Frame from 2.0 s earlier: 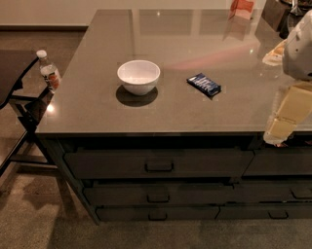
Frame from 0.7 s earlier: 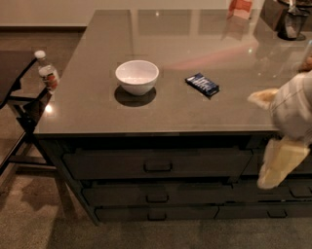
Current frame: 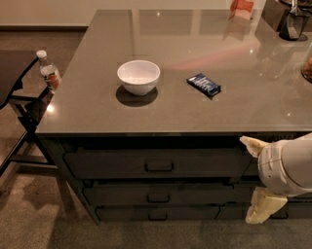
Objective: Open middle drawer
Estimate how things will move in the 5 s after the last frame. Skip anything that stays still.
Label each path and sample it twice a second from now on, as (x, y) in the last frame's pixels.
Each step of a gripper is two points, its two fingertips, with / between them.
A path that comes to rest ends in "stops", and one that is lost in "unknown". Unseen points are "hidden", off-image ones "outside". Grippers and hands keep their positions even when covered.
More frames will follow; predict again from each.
robot gripper: (240, 138)/(249, 222) (233, 144)/(243, 226) (219, 160)/(231, 236) (216, 170)/(223, 242) (215, 177)/(217, 241) (214, 177)/(215, 240) (209, 177)/(210, 237) (204, 178)/(205, 236) (201, 179)/(201, 234) (198, 180)/(197, 232) (196, 178)/(194, 229)

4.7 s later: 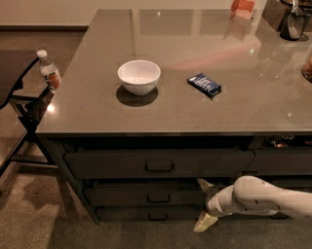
robot gripper: (197, 179)/(196, 231) (196, 178)/(193, 228) (195, 178)/(191, 227) (195, 178)/(189, 225) (196, 177)/(187, 221) (197, 177)/(187, 219) (198, 177)/(187, 216) (197, 177)/(186, 215) (195, 178)/(184, 216) (192, 179)/(182, 214) (188, 181)/(181, 206)

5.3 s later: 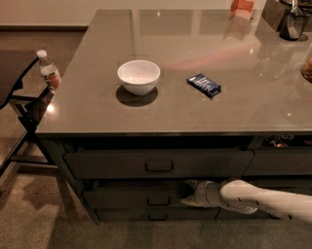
dark gray drawer with handle: (158, 195) (158, 195) (158, 196) (158, 197) (158, 198) (158, 198) (158, 196) (158, 197) (158, 201) stops
robot gripper: (185, 182)/(181, 201) (185, 184)/(181, 202) (185, 187)/(181, 204) (184, 189)/(181, 205) (184, 191)/(182, 207) (185, 191)/(182, 207) (186, 186)/(183, 203) (190, 188)/(185, 209) (189, 195)/(185, 213) (189, 199)/(185, 217) (189, 199)/(184, 220)

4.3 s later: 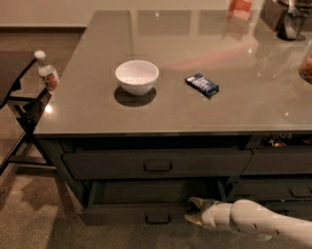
robot gripper: (189, 199)/(185, 216) (189, 199)/(184, 219) (189, 198)/(184, 222) (188, 198)/(184, 220) (188, 202)/(185, 220) (189, 207)/(186, 224) (189, 210)/(186, 227) (189, 212)/(187, 230) (189, 212)/(187, 229) (190, 208)/(187, 227) (192, 205)/(188, 224)

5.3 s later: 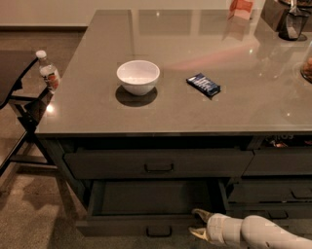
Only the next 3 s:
dark gray drawer with handle: (158, 209) (158, 210) (157, 214) stops
robot gripper: (192, 212)/(189, 230) (192, 215)/(190, 234) (192, 221)/(190, 240) (194, 224)/(191, 243) (194, 223)/(191, 243) (195, 221)/(191, 242) (195, 218)/(191, 240)

